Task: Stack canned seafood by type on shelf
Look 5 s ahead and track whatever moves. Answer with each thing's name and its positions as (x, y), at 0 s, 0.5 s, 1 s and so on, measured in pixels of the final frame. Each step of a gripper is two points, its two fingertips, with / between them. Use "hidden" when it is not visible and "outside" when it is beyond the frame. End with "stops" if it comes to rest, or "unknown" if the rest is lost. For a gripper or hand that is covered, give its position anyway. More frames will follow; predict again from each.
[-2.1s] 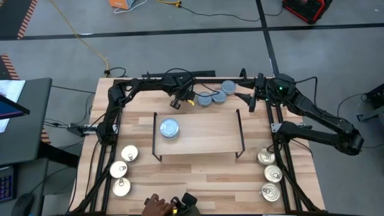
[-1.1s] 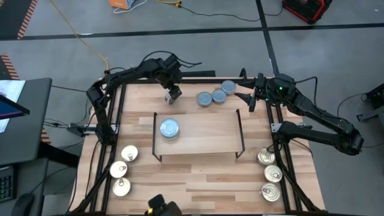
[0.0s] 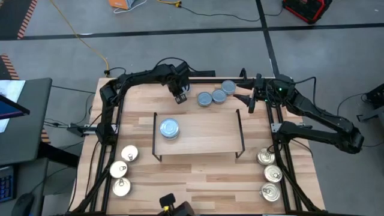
robot's left gripper: (179, 93)/(179, 93) (181, 86)/(181, 88) (180, 83)/(181, 94) (180, 88)/(182, 97) (175, 88)/(177, 97) (174, 86)/(177, 94) (173, 88)/(176, 97) (170, 88)/(174, 98) (171, 94)/(174, 103) (175, 90)/(178, 99) (177, 85)/(180, 94)
robot's right gripper: (233, 94)/(236, 84) (233, 94)/(236, 84) (228, 90)/(232, 81) (207, 86)/(211, 78) (195, 91)/(198, 83) (189, 97)/(191, 89) (192, 94)/(193, 85) (192, 95)/(193, 86) stops

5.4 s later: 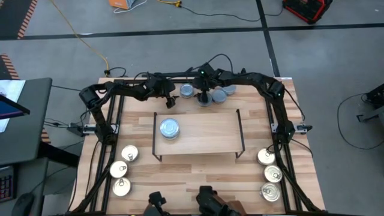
robot's left gripper: (176, 87)/(179, 96) (174, 83)/(178, 92) (174, 83)/(178, 91) (176, 85)/(179, 93) (180, 87)/(182, 96) (183, 89)/(184, 98) (184, 90)/(185, 99) (183, 91)/(184, 100) stops
robot's right gripper: (194, 96)/(194, 87) (194, 93)/(195, 85) (194, 93)/(195, 84) (194, 93)/(195, 84) (194, 94)/(195, 85) (190, 98)/(190, 89) (187, 96)/(187, 87) (183, 98)/(182, 89) (184, 98)/(183, 89) (187, 95)/(186, 86) (191, 92)/(191, 83)

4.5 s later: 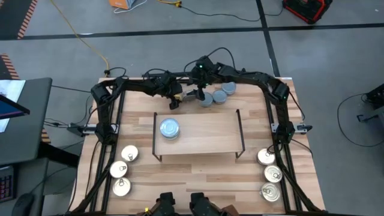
small blue-silver can: (188, 96) (189, 96) (188, 95) (189, 94) (190, 92) (189, 83) (182, 91) (175, 113) (171, 122) (171, 123) (172, 125)
robot's left gripper: (180, 93)/(182, 102) (182, 91)/(185, 103) (186, 88)/(188, 97) (187, 92)/(188, 96) (189, 89)/(190, 94) (190, 79)/(190, 84) (182, 85)/(182, 91) (173, 110)/(173, 117) (169, 119)/(169, 125) (169, 118)/(168, 124) (170, 123)/(168, 133)
robot's right gripper: (187, 95)/(186, 86) (191, 92)/(191, 83) (192, 92)/(192, 82) (193, 88)/(193, 78) (196, 84)/(196, 74) (203, 85)/(204, 76) (209, 89)/(210, 79) (216, 101)/(217, 90) stops

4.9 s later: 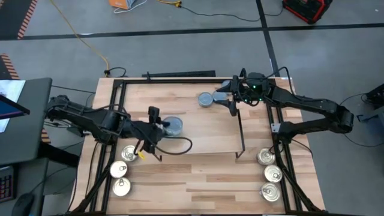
small blue-silver can: (205, 100) (205, 100) (205, 100) (205, 100) (205, 100) (205, 100) (205, 100) (205, 100) (205, 100) (198, 102) (189, 106)
robot's left gripper: (170, 123)/(169, 132) (168, 122)/(166, 134) (168, 114)/(168, 126) (169, 78)/(172, 86) (175, 79)/(178, 85) (188, 86)/(190, 92) (194, 92)/(194, 98) (198, 92)/(199, 98) (197, 94)/(198, 101) (187, 93)/(188, 100) (181, 99)/(181, 106)
robot's right gripper: (214, 101)/(216, 91) (214, 101)/(216, 91) (214, 101)/(216, 90) (212, 96)/(215, 86) (214, 85)/(218, 77) (206, 90)/(209, 83) (206, 94)/(209, 87) (206, 97)/(208, 89) (210, 97)/(212, 89) (199, 103)/(200, 95) (197, 107)/(198, 98)

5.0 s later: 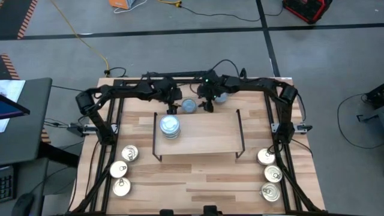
small blue-silver can: (189, 106) (186, 105) (181, 104) (178, 104) (172, 105) (165, 105) (159, 104) (154, 103) (151, 103) (149, 104) (148, 104)
robot's left gripper: (181, 99)/(181, 106) (174, 104)/(175, 110) (174, 102)/(175, 108) (178, 96)/(180, 103) (163, 97)/(163, 104) (155, 90)/(157, 97) (161, 95)/(163, 101) (149, 96)/(152, 101) (141, 94)/(144, 99) (146, 103)/(149, 109) (143, 104)/(146, 110)
robot's right gripper: (197, 107)/(198, 98) (190, 107)/(190, 98) (198, 99)/(199, 91) (204, 95)/(205, 87) (205, 95)/(207, 86) (206, 95)/(208, 87) (207, 98)/(208, 90) (206, 98)/(207, 89) (207, 99)/(208, 90) (204, 104)/(206, 93) (218, 104)/(221, 92)

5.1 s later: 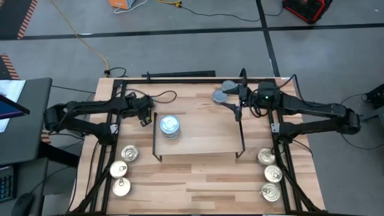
small blue-silver can: (148, 104) (149, 104) (152, 101) (154, 99) (156, 97) (158, 95) (162, 96) (159, 97) (157, 97) (159, 90) (162, 85)
robot's left gripper: (142, 105)/(145, 110) (142, 96)/(146, 101) (147, 97)/(150, 99) (149, 99)/(149, 99) (146, 100)/(146, 100) (144, 99)/(144, 99) (148, 91)/(148, 91) (157, 86)/(161, 95) (155, 95)/(157, 103) (158, 90)/(159, 93) (165, 87)/(165, 91)

